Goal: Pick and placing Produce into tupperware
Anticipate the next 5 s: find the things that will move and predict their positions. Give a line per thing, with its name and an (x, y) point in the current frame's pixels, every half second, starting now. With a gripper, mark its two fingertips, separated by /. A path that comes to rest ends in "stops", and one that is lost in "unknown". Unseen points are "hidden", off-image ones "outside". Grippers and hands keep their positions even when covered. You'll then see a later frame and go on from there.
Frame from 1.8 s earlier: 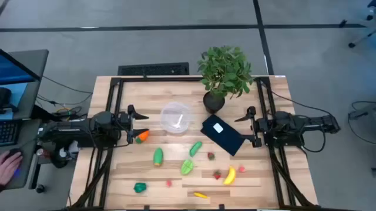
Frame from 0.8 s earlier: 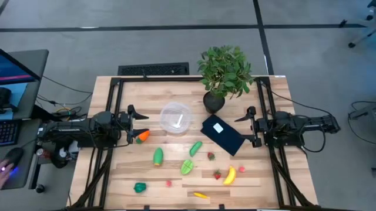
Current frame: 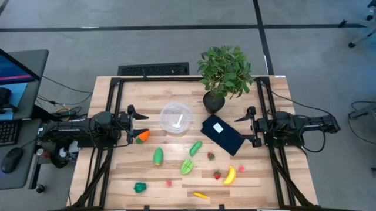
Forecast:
robot's left gripper: (149, 119)/(149, 129) (149, 119)/(149, 129) (149, 119)/(149, 129) (149, 119)/(149, 129) (149, 119)/(149, 125) (149, 117)/(149, 125) (149, 116)/(149, 123) (149, 117)/(149, 122) (148, 116)/(149, 121) (148, 115)/(149, 119) (147, 112)/(148, 115)
robot's right gripper: (236, 135)/(234, 122) (236, 135)/(234, 122) (236, 135)/(234, 122) (236, 135)/(234, 122) (236, 132)/(235, 119) (238, 131)/(235, 118) (243, 124)/(237, 119) (241, 121)/(236, 118) (240, 118)/(235, 116) (237, 118)/(235, 116) (237, 129)/(233, 127)

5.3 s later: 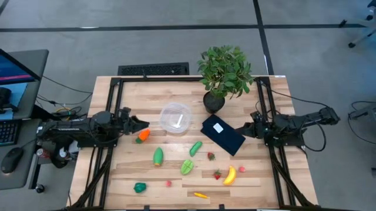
orange toy carrot: (142, 137) (142, 137) (142, 137) (142, 137) (144, 136) (144, 136) (144, 136) (145, 135) (151, 128) (157, 120) (165, 113)
robot's left gripper: (150, 124)/(148, 126) (144, 127)/(148, 133) (141, 129)/(146, 137) (140, 132)/(145, 140) (142, 133)/(146, 139) (143, 133)/(146, 138) (143, 133)/(147, 138) (144, 133)/(148, 138) (151, 135)/(155, 140) (161, 119)/(163, 124) (167, 111)/(170, 116)

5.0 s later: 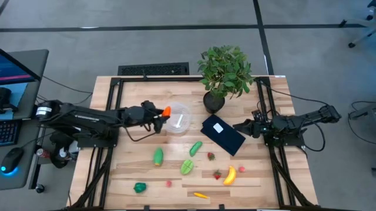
orange toy carrot: (165, 113) (174, 110) stops
robot's left gripper: (167, 111)/(170, 116) (176, 109)/(179, 113) (174, 104)/(176, 110) (173, 105)/(175, 111) (175, 108)/(177, 114) (175, 108)/(177, 114) (175, 108)/(177, 114) (175, 107)/(177, 114) (178, 111)/(180, 117) (176, 128)/(175, 135) (169, 130)/(170, 137)
robot's right gripper: (234, 128)/(233, 126) (234, 128)/(233, 126) (234, 128)/(233, 126) (234, 128)/(233, 126) (234, 128)/(233, 125) (234, 128)/(233, 125) (234, 128)/(233, 125) (234, 128)/(233, 125) (234, 128)/(233, 125) (240, 144)/(237, 143) (248, 161)/(250, 156)

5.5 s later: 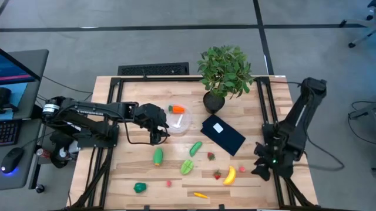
small pink toy fruit: (241, 169) (241, 169) (241, 169) (242, 169) (242, 169) (239, 167) (232, 162) (223, 155) (206, 143) (189, 131) (180, 120)
robot's left gripper: (169, 128)/(169, 135) (169, 127)/(170, 134) (169, 126)/(170, 134) (169, 126)/(170, 134) (169, 126)/(170, 133) (169, 126)/(170, 133) (170, 125)/(171, 133) (169, 120)/(169, 128) (142, 106)/(141, 114) (126, 104)/(125, 111) (129, 106)/(128, 114)
robot's right gripper: (251, 173)/(254, 165) (243, 176)/(248, 167) (240, 174)/(245, 165) (240, 173)/(245, 166) (242, 171)/(244, 168) (241, 171)/(243, 168) (235, 165)/(237, 162) (223, 158)/(224, 154) (204, 146)/(206, 143) (186, 134)/(188, 131) (176, 120)/(179, 118)

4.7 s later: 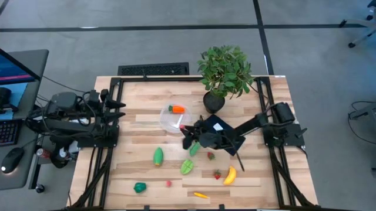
small pink toy fruit: (182, 127) (179, 117) (182, 114) stops
robot's left gripper: (128, 106)/(127, 113) (129, 106)/(128, 114) (129, 106)/(128, 114) (128, 105)/(128, 113) (129, 105)/(128, 113) (129, 106)/(128, 113) (128, 107)/(129, 114) (139, 119)/(140, 125) (152, 131)/(153, 135) (152, 145)/(154, 149) (150, 158)/(154, 162)
robot's right gripper: (180, 128)/(183, 126) (178, 116)/(181, 114) (179, 114)/(182, 112) (181, 115)/(184, 113) (180, 115)/(184, 113) (178, 118)/(184, 114) (178, 132)/(182, 127) (204, 149)/(206, 142) (229, 162)/(232, 156) (239, 172)/(242, 165) (242, 181)/(244, 175)

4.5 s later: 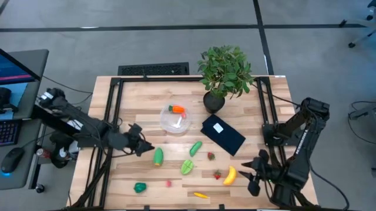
toy corn in green husk: (158, 156) (158, 156) (158, 156) (158, 156) (158, 156) (158, 156) (159, 156) (161, 158) (162, 159) (165, 157) (169, 154)
robot's left gripper: (152, 145)/(154, 149) (150, 158)/(154, 162) (147, 154)/(153, 158) (150, 154)/(156, 158) (152, 147)/(159, 152) (154, 145)/(161, 150) (154, 152)/(161, 156) (159, 157)/(166, 161) (159, 157)/(166, 162) (160, 157)/(165, 162) (166, 156)/(171, 161)
robot's right gripper: (239, 172)/(242, 165) (242, 181)/(244, 175) (237, 180)/(239, 174) (237, 181)/(239, 176) (235, 180)/(238, 174) stops

